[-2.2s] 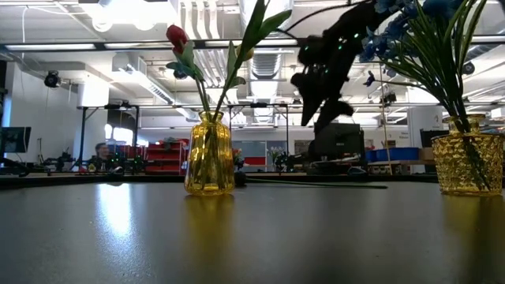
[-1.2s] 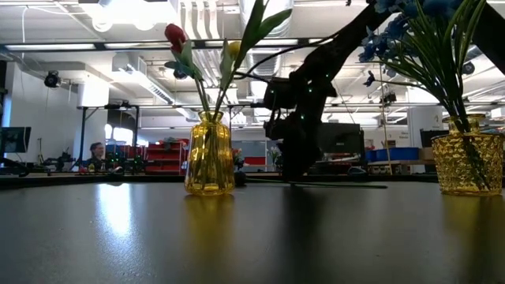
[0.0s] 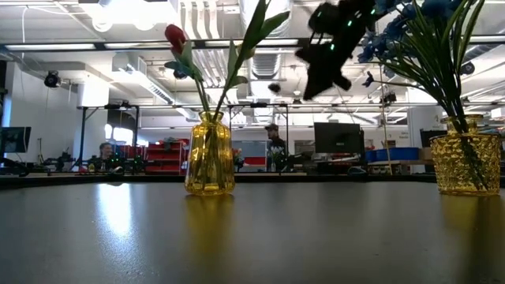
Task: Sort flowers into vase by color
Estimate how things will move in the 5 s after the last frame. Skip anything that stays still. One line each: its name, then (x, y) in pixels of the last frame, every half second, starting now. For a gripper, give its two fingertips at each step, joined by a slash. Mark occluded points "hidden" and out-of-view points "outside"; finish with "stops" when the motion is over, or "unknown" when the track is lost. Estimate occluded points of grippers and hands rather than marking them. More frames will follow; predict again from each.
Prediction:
blue flower with long green stem: (324, 95) hidden hidden hidden (477, 16) (469, 29) (456, 51) (446, 67) (442, 73) stops

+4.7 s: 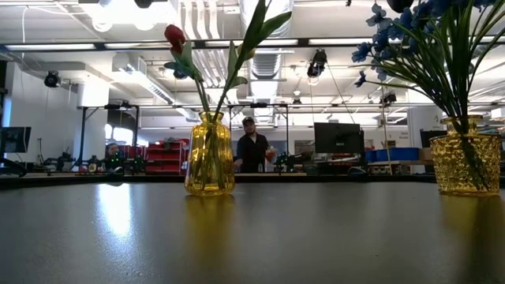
blue flower with long green stem: (442, 73) (442, 73) (442, 73) (442, 73) (442, 73) (442, 73) (442, 73) (442, 73) (441, 74) (439, 78) (437, 83)
left gripper: outside outside (163, 11)/(162, 18) (152, 55)/(153, 64) (151, 64)/(151, 70) (142, 52)/(142, 57) (110, 24)/(109, 28) (93, 13)/(93, 18) (103, 35)/(103, 39) (100, 50)/(100, 55) (96, 65)/(96, 70)

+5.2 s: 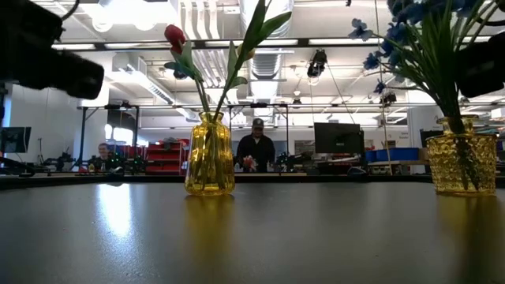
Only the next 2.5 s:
left gripper: (95, 71)/(95, 76) (110, 31)/(110, 35) (122, 55)/(122, 60) (123, 64)/(123, 69) (125, 73)/(125, 77) (126, 80)/(126, 84)

